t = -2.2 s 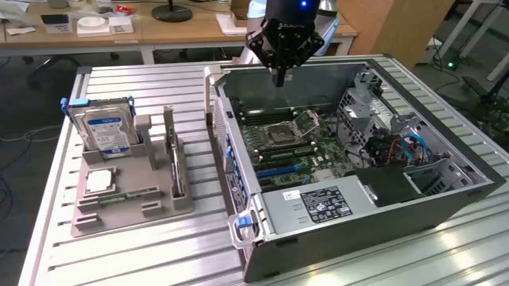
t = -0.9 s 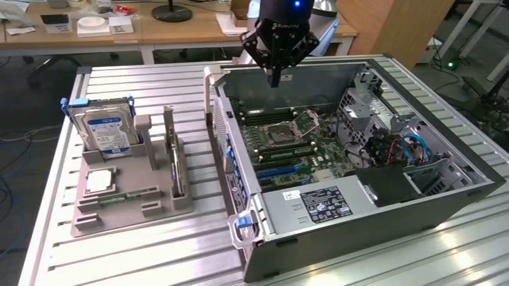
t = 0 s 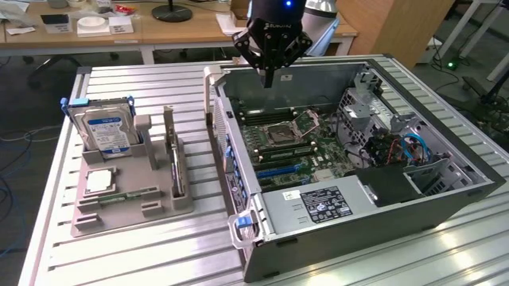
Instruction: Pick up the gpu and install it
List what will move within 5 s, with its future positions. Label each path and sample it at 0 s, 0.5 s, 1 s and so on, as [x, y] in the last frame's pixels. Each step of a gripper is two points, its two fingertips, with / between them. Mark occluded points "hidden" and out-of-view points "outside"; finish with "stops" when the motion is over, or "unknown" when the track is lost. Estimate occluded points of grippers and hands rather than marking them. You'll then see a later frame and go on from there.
gripper: [266, 86]/[266, 86] [262, 86]/[262, 86] [260, 86]/[259, 86] [257, 87]/[257, 87] [253, 87]/[253, 87] [250, 87]/[250, 87] [247, 88]/[247, 88] [245, 88]/[245, 88] [242, 88]/[242, 88] [240, 88]/[240, 88] [238, 88]/[238, 88]

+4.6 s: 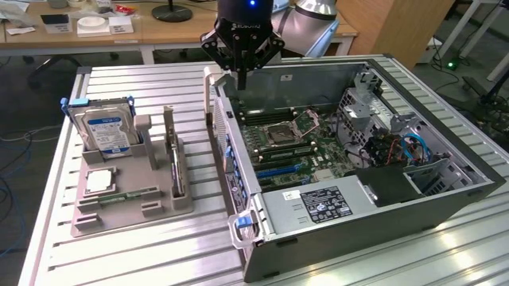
gripper: [240, 88]/[240, 88] [238, 88]/[238, 88] [236, 88]/[235, 88] [233, 89]/[233, 89] [231, 89]/[231, 89] [229, 89]/[228, 89] [226, 89]/[226, 89] [224, 89]/[223, 89] [221, 90]/[221, 90] [218, 90]/[218, 90] [216, 90]/[216, 90]

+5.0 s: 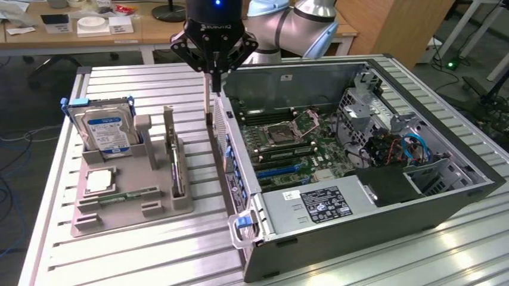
gripper: [216, 90]/[216, 90] [213, 90]/[213, 90] [211, 91]/[211, 91] [208, 91]/[208, 91] [205, 91]/[205, 91] [202, 91]/[202, 91] [199, 91]/[199, 91] [195, 92]/[195, 92] [191, 92]/[191, 92] [187, 92]/[187, 92] [183, 93]/[183, 93]

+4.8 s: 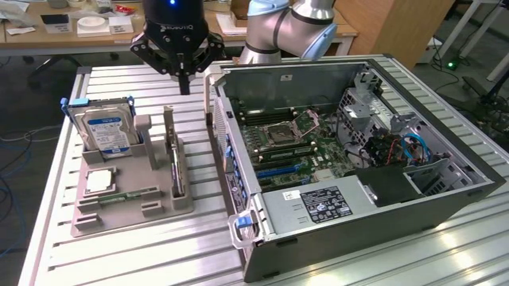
gripper: [185, 93]/[185, 93] [180, 93]/[180, 93] [176, 93]/[176, 93] [172, 94]/[172, 94] [167, 94]/[167, 94] [164, 94]/[164, 94] [164, 94]/[163, 94] [164, 94]/[163, 94] [165, 94]/[162, 95] [173, 94]/[154, 95] [178, 93]/[148, 94]

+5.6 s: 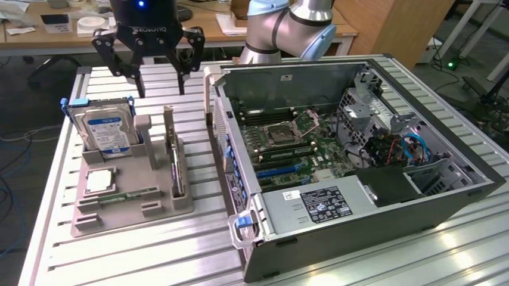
gripper: [180, 93]/[144, 95] [180, 95]/[144, 98] [181, 98]/[145, 101] [181, 101]/[145, 104] [182, 105]/[146, 108] [182, 109]/[147, 112] [183, 112]/[148, 116] [183, 115]/[149, 119] [183, 116]/[149, 120] [183, 118]/[150, 123] [183, 121]/[150, 125]

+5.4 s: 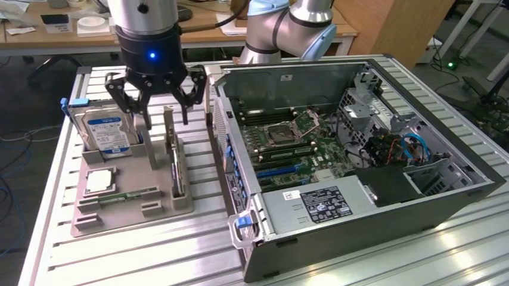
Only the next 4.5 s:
gripper: [184, 123]/[151, 127] [184, 126]/[151, 130] [184, 129]/[152, 133] [185, 131]/[153, 135] [185, 133]/[153, 138] [185, 135]/[153, 140] [185, 137]/[154, 141] [186, 138]/[154, 143] stops

